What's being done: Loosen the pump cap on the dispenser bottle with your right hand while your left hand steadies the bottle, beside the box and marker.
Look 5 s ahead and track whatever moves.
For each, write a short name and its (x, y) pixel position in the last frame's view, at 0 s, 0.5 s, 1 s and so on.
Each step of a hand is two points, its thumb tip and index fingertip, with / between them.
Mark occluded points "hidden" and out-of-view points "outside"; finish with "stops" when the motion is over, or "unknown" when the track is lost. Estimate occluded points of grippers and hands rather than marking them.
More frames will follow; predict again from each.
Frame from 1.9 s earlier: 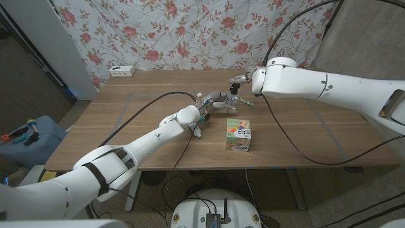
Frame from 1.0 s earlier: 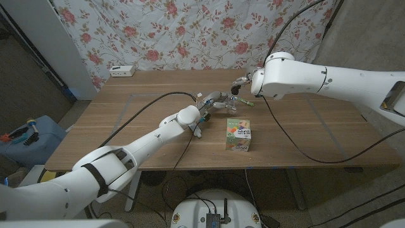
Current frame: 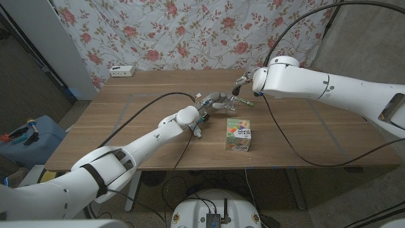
right robot hand: (235, 87)/(241, 84) (236, 87)/(241, 83) (237, 88)/(241, 82) (237, 88)/(240, 82) (238, 87)/(239, 81) (239, 87)/(238, 80) (240, 86)/(238, 79) (240, 86)/(238, 78) stops

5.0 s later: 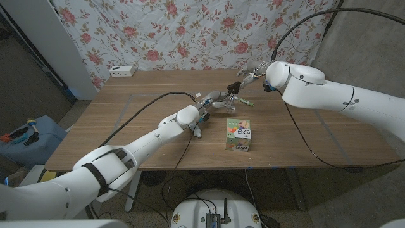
robot's right hand: (236, 81) (234, 82) (233, 84) (234, 86) (235, 87) (235, 88) stops

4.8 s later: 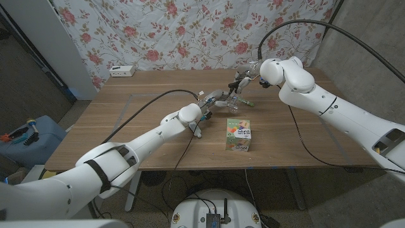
black pump cap with dip tube: (235, 89) (235, 88) (235, 87) (235, 86) (235, 85) (235, 84) (235, 81) (236, 78) (236, 73) (237, 69) (236, 65)
right robot hand: (239, 92)/(236, 80) (239, 93)/(236, 81) (238, 92)/(236, 81) (238, 91)/(235, 80) (237, 90)/(235, 79) (237, 89)/(235, 78) (238, 87)/(235, 75) (238, 83)/(236, 72) (239, 79)/(237, 68) (240, 75)/(238, 63) (240, 71)/(239, 59)

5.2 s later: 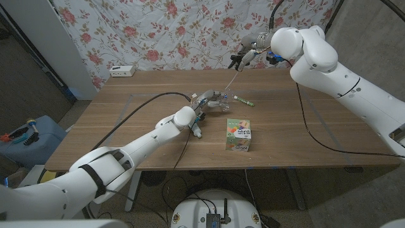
clear plastic bottle: (225, 101) (223, 101) (221, 101) (220, 101) (218, 101) (217, 100) (215, 99) (214, 99) (213, 100) stops
black pump cap with dip tube: (236, 63) (236, 60) (240, 60) (246, 63) (251, 65) (255, 68) (256, 71) (257, 74) (258, 77) stops
left robot hand: (227, 106)/(225, 96) (226, 106)/(223, 96) (224, 106)/(221, 97) (223, 106)/(220, 97) (221, 106)/(218, 97) (220, 106)/(217, 98) (218, 106)/(215, 98) stops
right robot hand: (240, 70)/(239, 58) (240, 67)/(239, 54) (243, 67)/(243, 54) (249, 69)/(249, 57) (254, 71)/(255, 59) (258, 74)/(258, 62) (259, 77)/(259, 65) (259, 80)/(259, 68) (259, 84)/(260, 72) stops

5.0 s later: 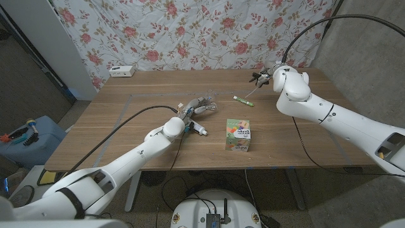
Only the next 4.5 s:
black pump cap with dip tube: (256, 80) (256, 80) (256, 80) (258, 82) (261, 85) (263, 90) (263, 98) (261, 105) stops
left robot hand: (216, 106)/(211, 98) (215, 106)/(210, 98) (214, 106)/(208, 97) (211, 104)/(205, 95) (209, 101)/(201, 92) (208, 97)/(200, 88) (206, 94)/(198, 86) (204, 93)/(196, 85) (202, 92)/(194, 84) (199, 90)/(192, 83)
right robot hand: (258, 86)/(259, 74) (258, 86)/(258, 74) (258, 86)/(259, 74) (260, 88)/(261, 77) (261, 91)/(263, 80) (261, 95)/(265, 85) (260, 99)/(265, 90) (259, 102)/(264, 95) (258, 99)/(265, 94) (254, 94)/(263, 89)

